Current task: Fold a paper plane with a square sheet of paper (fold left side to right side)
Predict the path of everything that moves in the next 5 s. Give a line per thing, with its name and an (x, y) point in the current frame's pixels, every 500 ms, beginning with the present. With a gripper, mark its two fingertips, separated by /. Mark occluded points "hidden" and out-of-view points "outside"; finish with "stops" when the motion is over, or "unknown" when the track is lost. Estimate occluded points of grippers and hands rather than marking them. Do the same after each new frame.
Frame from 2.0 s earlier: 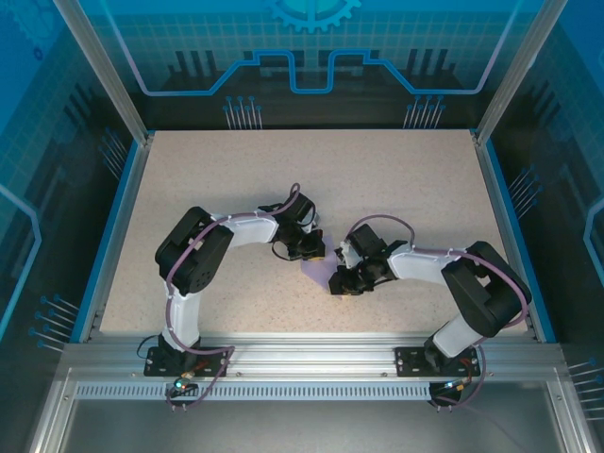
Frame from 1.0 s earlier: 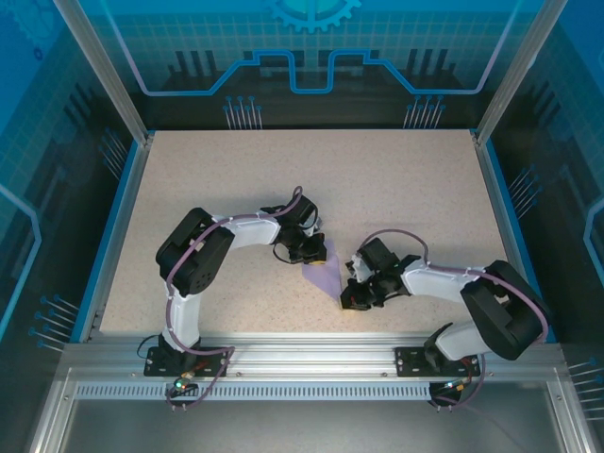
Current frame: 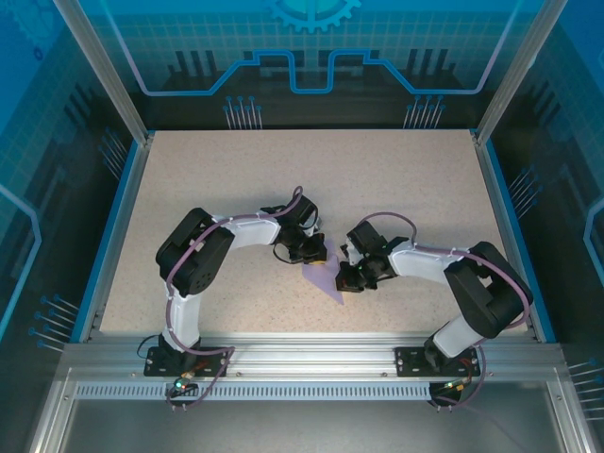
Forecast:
robot's left gripper: (322, 261)/(323, 261) (318, 262)/(321, 261) (331, 277)/(332, 277) (329, 280)/(330, 280) (327, 277)/(328, 277) (319, 266)/(319, 266) (314, 259)/(315, 259) (311, 251)/(312, 250) (309, 244)/(310, 244) (303, 234)/(305, 233) (287, 222)/(293, 219)

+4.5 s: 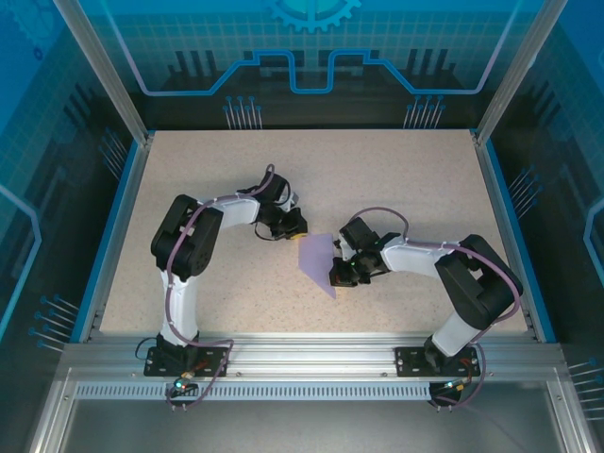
purple folded paper: (317, 260) (318, 260) (319, 260) (320, 260) (320, 259) (320, 253) (314, 212) (316, 207) (319, 210) (327, 215) (334, 227)
robot's left gripper: (303, 234)/(305, 233) (285, 221)/(292, 217) (280, 240)/(292, 234) (301, 252)/(313, 247) (315, 250)/(324, 246) (321, 239)/(322, 239) (312, 195)/(312, 195) (315, 186)/(315, 186) (315, 194)/(316, 193) (304, 204)/(316, 198) (246, 209)/(268, 203)
robot's right gripper: (334, 286)/(334, 286) (333, 284)/(333, 284) (331, 260)/(344, 259) (341, 260)/(360, 258) (350, 264)/(370, 262) (351, 274)/(376, 274) (337, 259)/(349, 265) (325, 252)/(332, 257) (327, 233)/(330, 234) (336, 239)/(336, 239) (344, 241)/(344, 241)

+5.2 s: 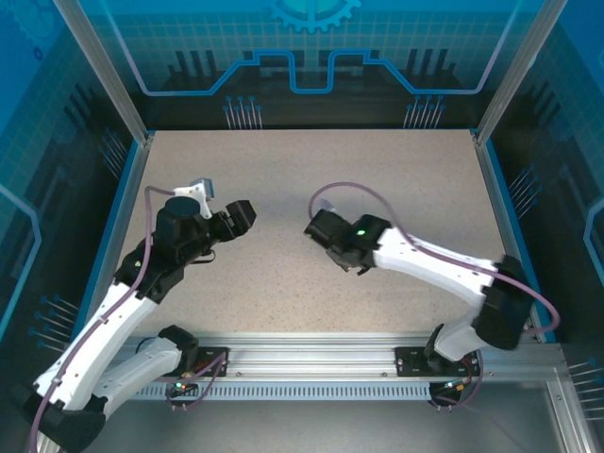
purple folded paper: (336, 232) (335, 246) (336, 257) (337, 259) (337, 259) (337, 259) (332, 261) (331, 265) stops
robot's left gripper: (226, 214)/(251, 206) (213, 219)/(240, 209) (223, 221)/(252, 209) (259, 234)/(279, 221) (302, 253)/(320, 243) (320, 252)/(328, 249) (321, 248)/(321, 248) (318, 253)/(319, 253) (320, 253)/(320, 253) (319, 254)/(320, 254) (303, 238)/(320, 242)
robot's right gripper: (353, 243)/(353, 243) (349, 254)/(350, 254) (338, 286)/(344, 268) (340, 278)/(362, 259) (359, 262)/(389, 254) (357, 264)/(385, 258) (357, 255)/(376, 255) (345, 249)/(356, 248) (339, 249)/(345, 249) (344, 248)/(344, 248) (348, 253)/(348, 253)

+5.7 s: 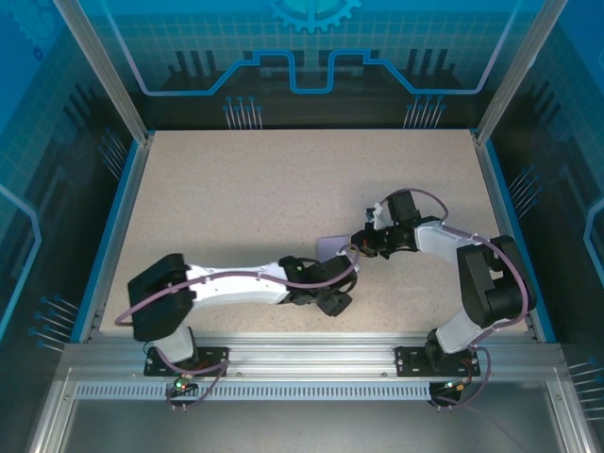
robot's left gripper: (323, 282)/(341, 300) (320, 278)/(334, 292) (323, 284)/(327, 288) (325, 287)/(327, 289) (329, 289)/(330, 290) (339, 284)/(339, 284) (341, 286)/(342, 285) (340, 282)/(341, 282) stops
robot's right gripper: (348, 248)/(348, 248) (349, 249)/(349, 249) (349, 250)/(349, 250) (356, 237)/(364, 241) (376, 247)/(387, 252) (371, 264)/(384, 269) (356, 266)/(370, 271) (345, 268)/(357, 272) (341, 265)/(352, 269) stops

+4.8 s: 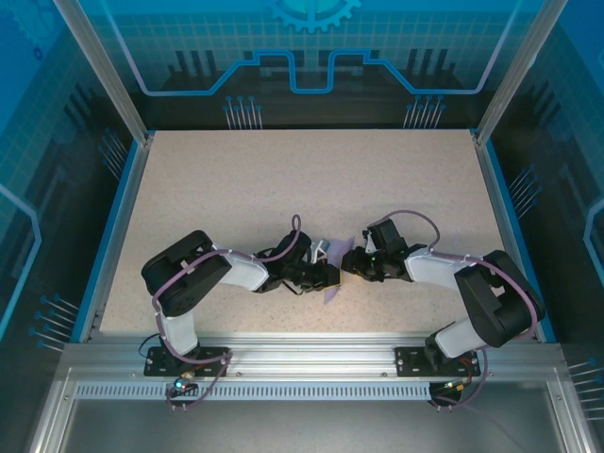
robot's left gripper: (339, 283)/(342, 282) (329, 276)/(336, 273) (324, 266)/(337, 263) (331, 261)/(342, 258) (334, 259)/(340, 257) (332, 259)/(337, 258) (329, 254)/(329, 254) stops
robot's right gripper: (343, 266)/(351, 270) (343, 266)/(351, 270) (343, 266)/(351, 270) (343, 267)/(352, 270) (343, 267)/(352, 271) (343, 266)/(352, 270) (343, 263)/(354, 266) (345, 243)/(359, 252) (337, 233)/(350, 242) stops

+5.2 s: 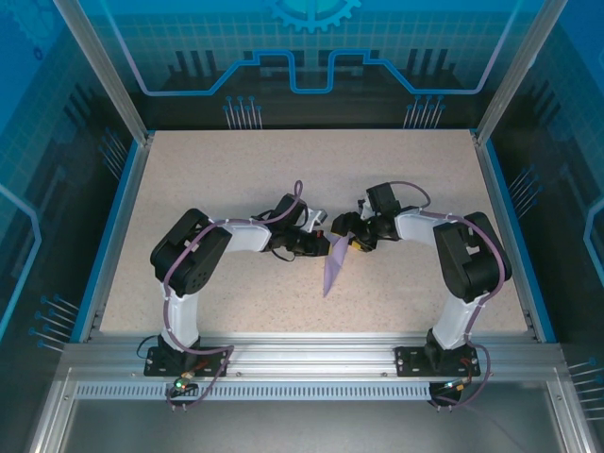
robot's right gripper: (333, 233)/(348, 243) (333, 233)/(348, 243) (333, 233)/(348, 243) (332, 233)/(348, 243) (332, 233)/(348, 242) (336, 230)/(353, 239) (347, 243)/(347, 243) (342, 247)/(342, 247) stops

